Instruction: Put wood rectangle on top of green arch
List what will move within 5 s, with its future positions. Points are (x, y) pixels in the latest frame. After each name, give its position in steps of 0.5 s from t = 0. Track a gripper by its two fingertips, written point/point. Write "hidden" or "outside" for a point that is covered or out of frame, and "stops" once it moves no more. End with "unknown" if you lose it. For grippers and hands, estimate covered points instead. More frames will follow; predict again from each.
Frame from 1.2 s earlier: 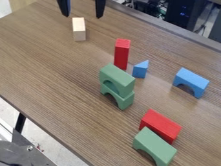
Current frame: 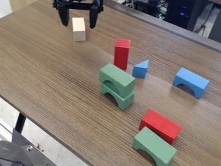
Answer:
natural wood rectangular block: (79, 29) (79, 29) (79, 29) (79, 29) (79, 29) (79, 24) (84, 10) (89, 5) (94, 1) (100, 20) (107, 40)
black robot gripper: (66, 26)/(92, 28) (67, 25)/(92, 26) (68, 23)/(92, 25) (69, 26)/(92, 27) (70, 29)/(90, 30) (71, 28)/(88, 28) (76, 16)/(92, 13) (81, 11)/(97, 6) (87, 7)/(102, 0) (94, 28)/(110, 18) (102, 48)/(119, 36)

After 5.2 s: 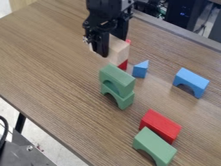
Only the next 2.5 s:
natural wood rectangular block: (110, 48) (115, 57) (119, 65) (120, 69) (122, 71) (124, 67)
black robot gripper: (105, 57)/(122, 43) (111, 66)/(127, 53) (115, 74)/(131, 61) (116, 79)/(132, 66) (117, 80)/(134, 67) (121, 76)/(137, 63)

